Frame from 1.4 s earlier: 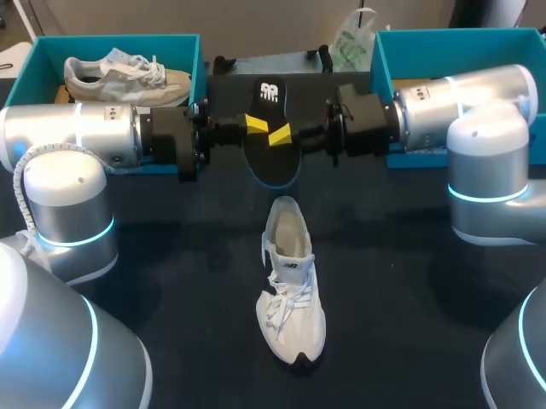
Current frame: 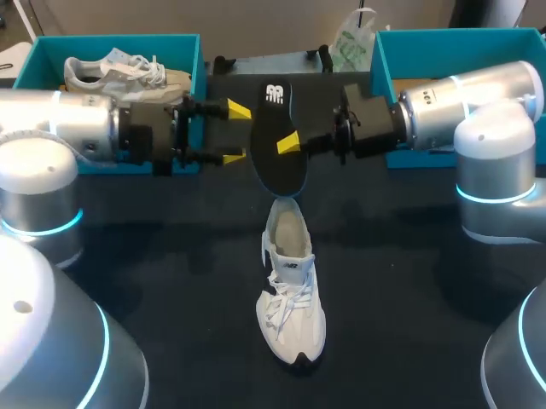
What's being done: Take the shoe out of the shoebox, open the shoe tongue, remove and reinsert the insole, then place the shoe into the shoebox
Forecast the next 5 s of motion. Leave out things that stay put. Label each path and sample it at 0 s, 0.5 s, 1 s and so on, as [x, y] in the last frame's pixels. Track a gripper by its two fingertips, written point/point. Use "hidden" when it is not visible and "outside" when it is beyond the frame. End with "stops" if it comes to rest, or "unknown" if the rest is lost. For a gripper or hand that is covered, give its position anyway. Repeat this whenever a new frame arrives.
black insole: [278, 139] [280, 137] [283, 136] [285, 135] [291, 135] [297, 136] [296, 151] [292, 156] [287, 157] stops
robot's left gripper: [249, 119]/[244, 151] [228, 116]/[218, 155] [220, 115]/[205, 159] [217, 117]/[196, 163] [222, 133]/[197, 174] [228, 155]/[216, 195] [230, 178]/[220, 217] [238, 193]/[232, 231] [244, 201]/[241, 238] [248, 217]/[245, 253] [252, 215]/[250, 251]
robot's right gripper: [278, 151]/[278, 152] [285, 148]/[286, 149] [290, 153]/[290, 153] [285, 155]/[285, 156] [290, 156]/[291, 156] [296, 164]/[297, 164] [295, 180]/[295, 180] [292, 185]/[292, 185] [289, 187]/[289, 187] [280, 186]/[280, 186] [281, 187]/[281, 187]

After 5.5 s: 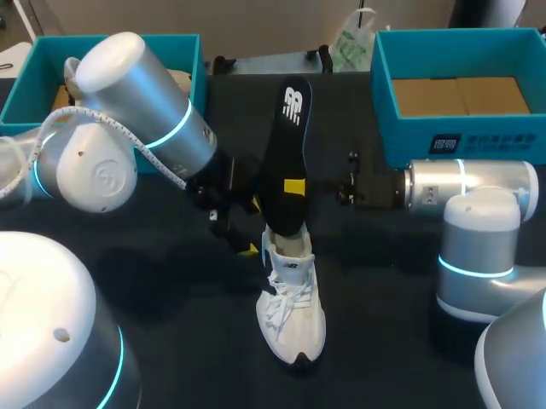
black insole: [287, 158] [287, 159] [286, 162] [284, 167] [282, 171] [282, 179] [282, 191] [282, 208] [284, 212] [282, 205] [283, 202]
robot's right gripper: [285, 187]/[285, 187] [288, 188]/[288, 188] [285, 190]/[285, 190] [288, 195]/[288, 194] [281, 198]/[281, 198] [283, 207]/[283, 207] [283, 221]/[283, 220] [283, 239]/[283, 238] [284, 243]/[284, 242] [280, 240]/[280, 237] [279, 236]/[279, 232]

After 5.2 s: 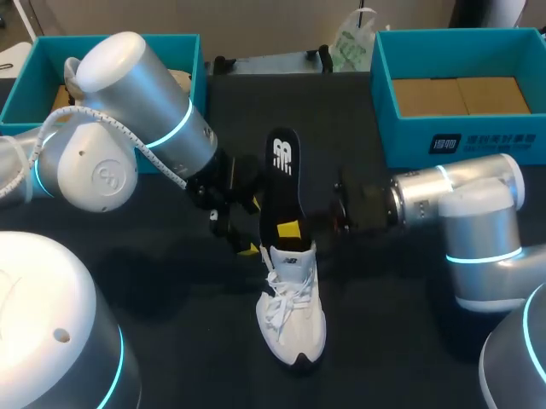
black insole: [284, 202] [284, 202] [284, 201] [287, 215] [289, 228] [291, 236] [291, 236] [291, 239] [290, 247] [290, 257] [289, 264]
robot's right gripper: [278, 232]/[279, 228] [275, 214]/[275, 210] [271, 204]/[271, 204] [276, 222]/[276, 221] [278, 242]/[279, 242] [274, 231]/[276, 228] [276, 213]/[278, 210] [280, 210]/[280, 210] [280, 229]/[281, 229] [278, 238]/[279, 237] [277, 222]/[279, 220]

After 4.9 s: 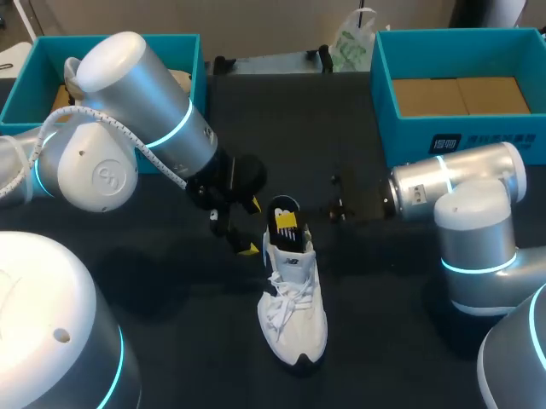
black insole: [289, 262] [290, 271] [291, 280] stops
robot's left gripper: [255, 215]/[254, 252] [255, 215]/[254, 252] [255, 215]/[254, 252] [255, 215]/[254, 252] [255, 215]/[254, 252] [255, 215]/[254, 252] [255, 215]/[253, 251] [238, 207]/[232, 242] [200, 186]/[192, 221] [154, 143]/[143, 176] [138, 123]/[124, 153]
robot's right gripper: [277, 224]/[279, 223] [283, 216]/[283, 216] [282, 239]/[283, 238] [279, 233]/[283, 231] [281, 225]/[282, 225] [283, 233]/[284, 233] [281, 219]/[286, 216] [295, 209]/[301, 207] [307, 186]/[318, 187] [308, 167]/[313, 167] [304, 168]/[304, 168]

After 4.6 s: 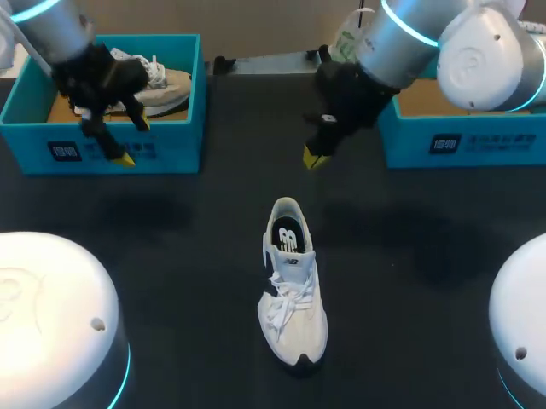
robot's left gripper: [144, 133]/[131, 165] [138, 123]/[124, 153] [114, 103]/[85, 130] [118, 101]/[89, 126] stops
robot's right gripper: [307, 165]/[308, 165] [305, 168]/[305, 168] [286, 188]/[286, 188] [274, 204]/[274, 204] [283, 226]/[283, 226] [297, 244]/[297, 244] [304, 245]/[304, 245] [303, 252]/[303, 252] [292, 241]/[292, 241] [287, 244]/[287, 244] [286, 248]/[286, 248]

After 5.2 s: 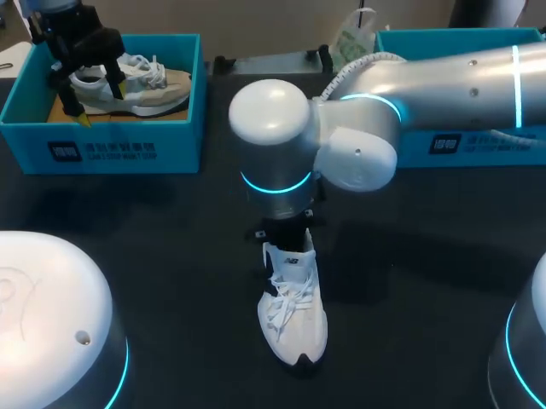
robot's right gripper: [288, 256]/[288, 256] [285, 255]/[285, 255] [281, 258]/[298, 255] [267, 262]/[311, 254] [269, 262]/[315, 255] [269, 269]/[317, 263] [267, 282]/[318, 278] [268, 285]/[312, 283] [282, 282]/[295, 282] [289, 262]/[299, 261] [289, 257]/[299, 255]

